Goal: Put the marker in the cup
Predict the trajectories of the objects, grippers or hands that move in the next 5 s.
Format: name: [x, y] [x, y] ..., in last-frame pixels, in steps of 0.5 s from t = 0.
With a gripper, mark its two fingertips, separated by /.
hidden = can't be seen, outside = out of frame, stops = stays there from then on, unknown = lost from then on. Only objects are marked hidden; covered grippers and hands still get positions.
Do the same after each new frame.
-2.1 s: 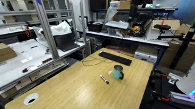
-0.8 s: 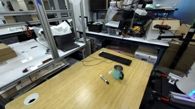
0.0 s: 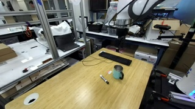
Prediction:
gripper: [121, 48]/[117, 51] [121, 49]/[117, 53] [115, 58]/[109, 61] [112, 63]/[104, 66] [110, 66]/[103, 69] [109, 68]/[102, 71] [110, 70]/[103, 73] [107, 73]/[100, 77] [104, 75]/[97, 78] [103, 76]/[99, 78] [102, 76]/[101, 76]

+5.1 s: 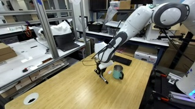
white marker with black cap: [104, 79] [101, 75] [102, 69] [107, 65] [104, 60] [101, 54] [99, 48] [105, 46] [113, 50] [115, 55] [118, 60]
gripper: [102, 76]/[100, 76] [99, 71]/[98, 72] [100, 64]/[98, 65] [105, 61]/[104, 61] [105, 61]/[104, 61] [103, 56]/[101, 56] [99, 43]/[97, 43] [104, 37]/[102, 37] [114, 44]/[112, 44] [115, 49]/[113, 49] [117, 54]/[115, 54]

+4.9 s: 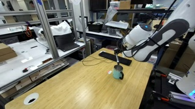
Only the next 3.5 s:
white marker with black cap: [117, 59] [118, 61] [118, 63] [117, 63] [118, 70] stops
gripper: [117, 53]/[115, 53] [118, 55]/[116, 55] [117, 56]/[115, 56] [117, 56]/[115, 56] [118, 56]/[113, 57] [118, 53]/[110, 54] [116, 48]/[107, 48] [115, 47]/[106, 47]

